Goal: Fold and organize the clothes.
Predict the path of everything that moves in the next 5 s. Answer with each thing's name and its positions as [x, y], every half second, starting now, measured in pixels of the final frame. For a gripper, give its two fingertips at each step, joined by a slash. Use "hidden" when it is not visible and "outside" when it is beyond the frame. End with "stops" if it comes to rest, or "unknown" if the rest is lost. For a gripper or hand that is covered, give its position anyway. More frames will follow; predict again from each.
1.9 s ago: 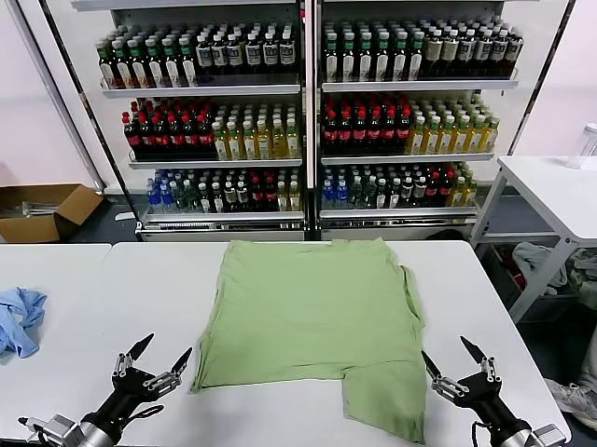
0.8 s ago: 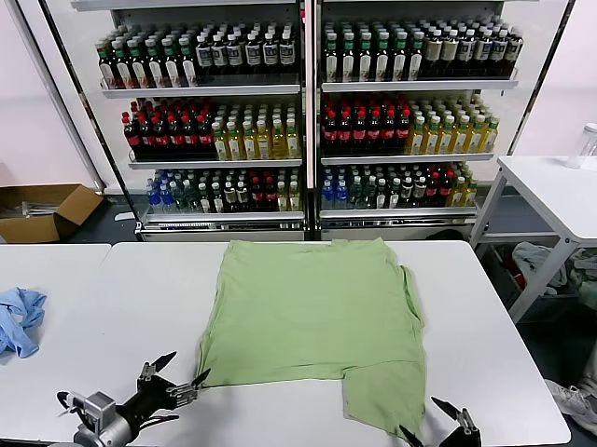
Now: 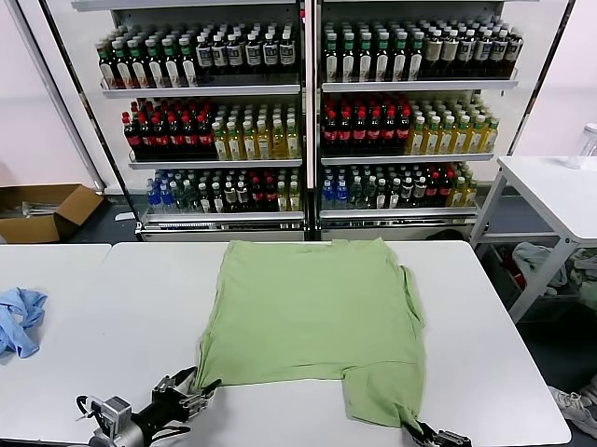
green polo shirt: [314, 322] [314, 321] [314, 319] [314, 315] [314, 311] [313, 300] stops
robot's left gripper: [194, 370]/[217, 381] [210, 374]/[217, 378] [213, 367]/[215, 368] [207, 370]/[209, 371] [210, 341]/[212, 342] [219, 305]/[220, 306] [215, 299]/[219, 300] [197, 300]/[218, 307] [199, 316]/[227, 321] [205, 321]/[225, 323] [212, 326]/[216, 327]
robot's right gripper: [413, 420]/[411, 422] [406, 410]/[403, 411] [400, 397]/[398, 398] [402, 389]/[400, 391] [412, 335]/[410, 336] [414, 291]/[412, 292] [392, 270]/[386, 272] [422, 283]/[398, 289] [430, 316]/[400, 323] [416, 325]/[404, 327] [412, 331]/[409, 332]

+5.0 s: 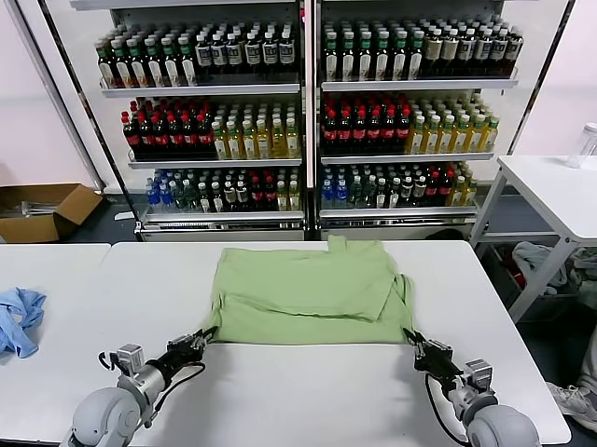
green polo shirt: [312, 295] [311, 307] [304, 333] [301, 340] stops
robot's left gripper: [212, 326]/[216, 327] [207, 338]/[209, 338] [186, 370]/[188, 371] [171, 381]/[178, 382] [144, 358]/[171, 363] [161, 310]/[190, 319] [180, 285]/[207, 292] [193, 278]/[218, 284] [201, 284]/[222, 289] [212, 287]/[219, 288] [213, 281]/[215, 282]
robot's right gripper: [412, 331]/[409, 332] [411, 350]/[408, 350] [411, 381]/[408, 382] [421, 376]/[404, 383] [433, 319]/[401, 333] [410, 267]/[383, 278] [398, 253]/[373, 262] [384, 258]/[360, 267] [364, 262]/[353, 266] [352, 265]/[351, 266] [354, 252]/[352, 252]

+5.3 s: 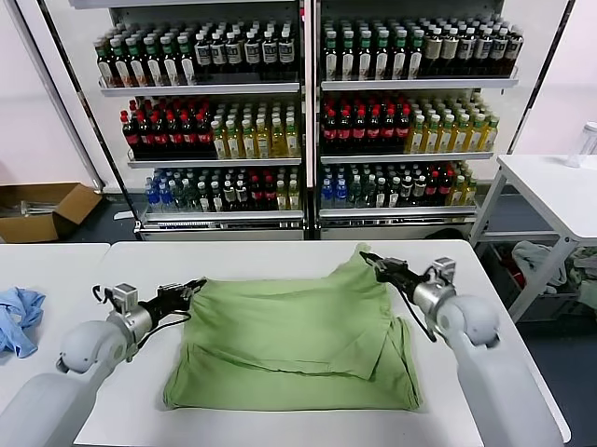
green polo shirt: [298, 342] [296, 353] [296, 367] [296, 367] [297, 367] [296, 367] [294, 368] [217, 360] [169, 346] [201, 356] [211, 359]
robot's left gripper: [204, 280]/[206, 280] [193, 310]/[195, 310] [181, 337]/[194, 344] [155, 330]/[189, 330] [160, 358]/[197, 351] [177, 364]/[197, 360] [186, 362]/[188, 362] [114, 342]/[117, 342] [72, 294]/[75, 294] [175, 300]/[178, 300] [239, 337]/[242, 338]
robot's right gripper: [367, 255]/[366, 255] [387, 312]/[385, 313] [430, 337]/[416, 341] [521, 319]/[482, 319] [554, 320]/[512, 316] [555, 321]/[515, 314] [551, 323]/[512, 316] [551, 321]/[512, 314] [549, 322]/[510, 316] [550, 326]/[511, 320] [552, 328]/[513, 321]

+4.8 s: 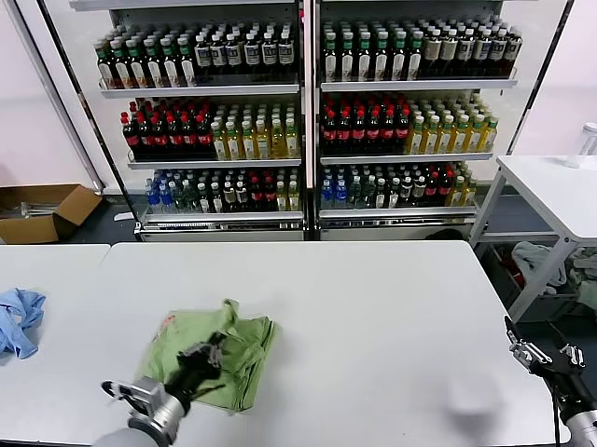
green polo shirt: [211, 359] [212, 360] [213, 360] [215, 360] [216, 360] [218, 360] [218, 360] [173, 346] [90, 319] [147, 330] [224, 336]
robot's left gripper: [218, 323]/[220, 324] [254, 346]/[264, 349] [227, 316]/[258, 324] [154, 323]/[189, 325] [151, 335]/[185, 335] [169, 342]/[191, 342] [178, 343]/[181, 343] [140, 329]/[143, 328] [54, 292]/[57, 292] [136, 296]/[139, 296] [245, 314]/[248, 314]
robot's right gripper: [552, 327]/[512, 320] [550, 328]/[511, 322] [547, 328]/[507, 322] [547, 328]/[508, 322] [549, 328]/[509, 322] [548, 328]/[509, 322] [548, 328]/[509, 322] [545, 328]/[506, 323] [543, 326]/[504, 321] [546, 324]/[505, 320] [540, 326]/[500, 322]

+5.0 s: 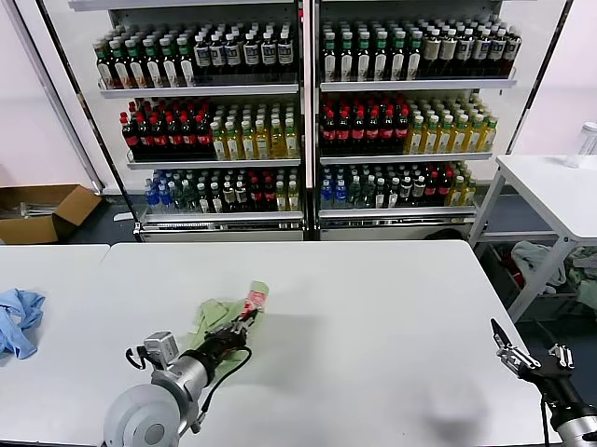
green polo shirt: [224, 336] [249, 348] [248, 348] [249, 348] [251, 349] [262, 348] [286, 345] [291, 345] stops
robot's left gripper: [245, 314]/[248, 314] [261, 299]/[277, 295] [198, 276]/[228, 270] [167, 275]/[201, 270] [162, 279]/[197, 274] [162, 280]/[197, 274] [164, 281]/[198, 275] [158, 282]/[194, 276] [172, 298]/[208, 295] stops
robot's right gripper: [540, 326]/[500, 322] [514, 318]/[474, 318] [408, 318]/[376, 329] [327, 339]/[299, 362] [306, 359]/[291, 373] [311, 364]/[309, 366] [345, 348]/[342, 351] [349, 324]/[329, 338] [323, 324]/[295, 344] [292, 309]/[263, 331] [283, 323]/[255, 346]

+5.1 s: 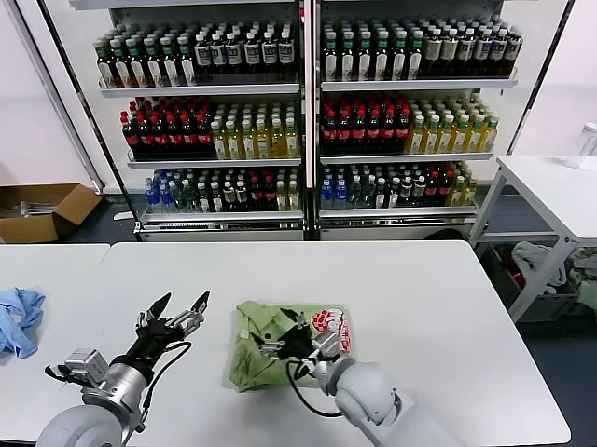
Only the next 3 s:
robot's left gripper: [171, 296]/[207, 293] [171, 296]/[207, 293] [166, 296]/[202, 293] [161, 298]/[198, 296] [150, 299]/[188, 297] [140, 299]/[178, 297] [136, 301]/[175, 300]
robot's right gripper: [283, 318]/[255, 340] [310, 325]/[282, 347] [337, 294]/[307, 312] [420, 291]/[385, 301] [464, 310]/[425, 317] [478, 313]/[437, 319] [488, 318]/[446, 324]

